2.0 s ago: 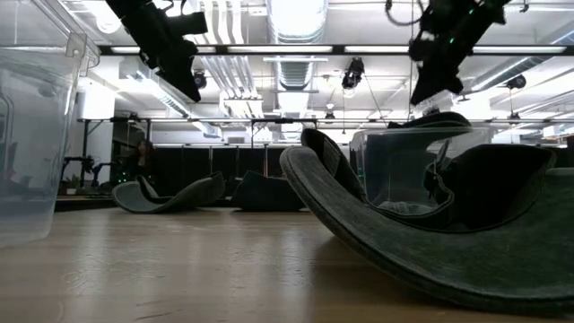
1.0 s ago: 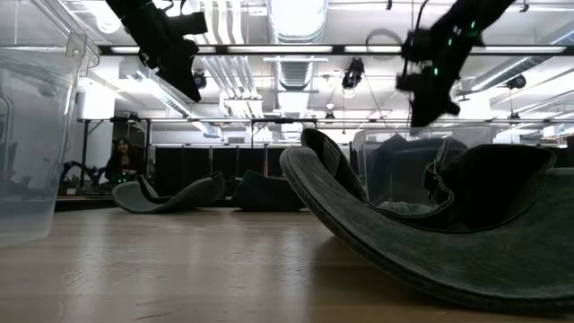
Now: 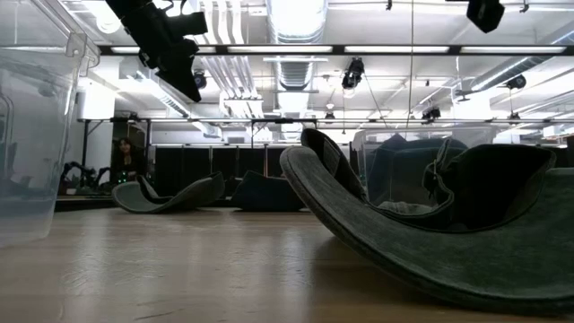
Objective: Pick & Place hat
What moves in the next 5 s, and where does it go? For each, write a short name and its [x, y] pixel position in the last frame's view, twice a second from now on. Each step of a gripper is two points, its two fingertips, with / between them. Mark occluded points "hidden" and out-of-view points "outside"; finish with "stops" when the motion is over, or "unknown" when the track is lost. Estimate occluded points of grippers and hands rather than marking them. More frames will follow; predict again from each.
robot's left gripper: [198, 98]/[200, 98] [239, 75]/[241, 75] [291, 101]/[293, 101] [276, 136]/[278, 136] [262, 158]/[264, 157] [271, 153]/[273, 153] [275, 151]/[277, 151] stops

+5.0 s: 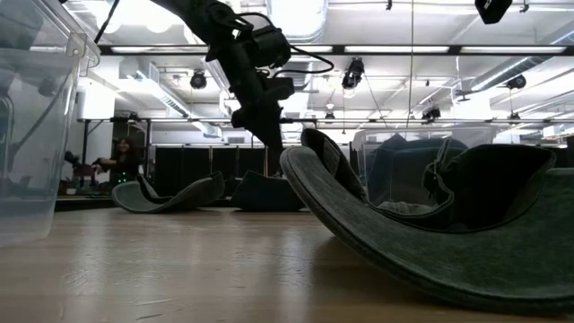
robot's left gripper: [278, 150]/[281, 149] [279, 150]/[281, 149] [280, 149]/[283, 148] [283, 147]/[287, 146] [283, 147]/[287, 146] [291, 142]/[297, 139] [284, 145]/[299, 138] [285, 145]/[300, 138] [279, 145]/[291, 137] [283, 167]/[295, 164] [284, 183]/[295, 186]

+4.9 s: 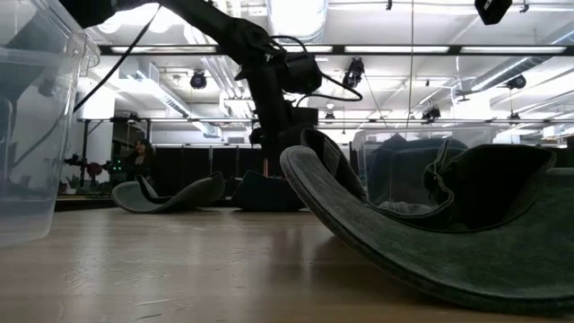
dark navy cap: [271, 192] [271, 192] [271, 190] [271, 144] [270, 73] [276, 12] [295, 25] [313, 38] [357, 55] [385, 80] [397, 111]
robot's left gripper: [287, 177]/[299, 179] [271, 202]/[281, 206] [272, 211]/[278, 215] [272, 183]/[272, 183] [268, 61]/[268, 61] outside outside [301, 29]/[301, 29] [356, 48]/[356, 48] [377, 81]/[377, 81] [392, 107]/[392, 107]

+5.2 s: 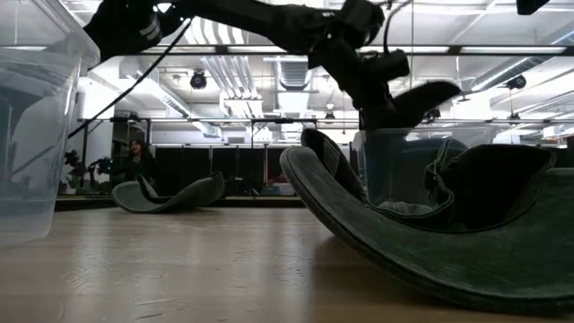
dark navy cap: [402, 123] [403, 124] [404, 126] [401, 108] [396, 77] [391, 71] [384, 64] [382, 61] [380, 58] stops
robot's left gripper: [395, 117]/[395, 117] [399, 124]/[399, 124] [397, 122]/[397, 123] [385, 118]/[386, 118] [389, 76]/[389, 76] [383, 69]/[383, 69] [373, 62]/[373, 62] [370, 59]/[370, 59] [371, 56]/[371, 56] [367, 54]/[367, 54] [369, 52]/[369, 52]
robot's right gripper: outside outside outside outside outside outside outside outside/[455, 18] [442, 4]/[450, 24] [426, 11]/[435, 31] [410, 25]/[421, 44]

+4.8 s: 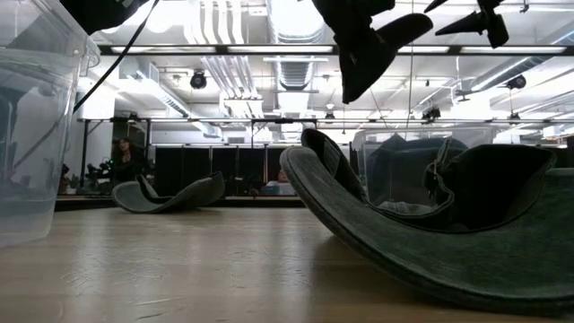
dark navy cap: [378, 56] [379, 53] [381, 51] [383, 47] [384, 45] [385, 45] [386, 45] [385, 47] [398, 53] [391, 19] [383, 5]
robot's left gripper: [368, 53]/[368, 53] [370, 51]/[370, 51] [370, 52]/[370, 52] [370, 52]/[371, 52] [369, 52]/[370, 52] [370, 52]/[370, 52] [371, 51]/[372, 52] [352, 47]/[359, 55] [322, 45]/[328, 47] [282, 74]/[287, 75] [270, 69]/[276, 71]
robot's right gripper: [423, 13]/[433, 33] [393, 29]/[404, 47] [402, 39]/[403, 41] [404, 37]/[405, 37] [405, 37]/[405, 37] [405, 37]/[405, 37] [405, 37]/[405, 38] [406, 38]/[406, 38] [423, 43]/[423, 43] [425, 8]/[425, 8] outside

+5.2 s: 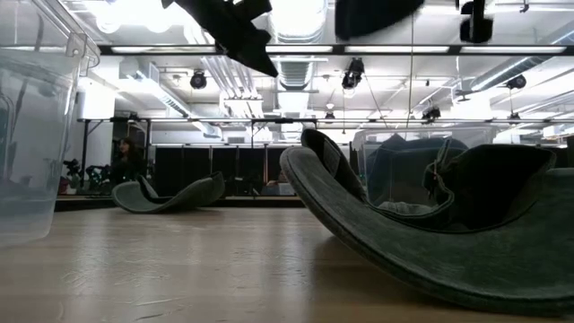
dark navy cap: [381, 7] [399, 89] [402, 124] [403, 128] [408, 132] [414, 137] [414, 146] [413, 147] [413, 151] [412, 157] [412, 164]
blue cap: [417, 164] [417, 164] [417, 164] [417, 164] [417, 164] [417, 165] [417, 170] [416, 171] [416, 173] stops
robot's right gripper: outside [413, 79]/[413, 79] [415, 114]/[416, 114] [419, 113]/[425, 117] [436, 93]/[448, 97] [427, 112]/[430, 113] [435, 153]/[435, 153] [409, 97]/[409, 97] [394, 132]/[394, 132] [393, 155]/[393, 155] [390, 147]/[390, 147]

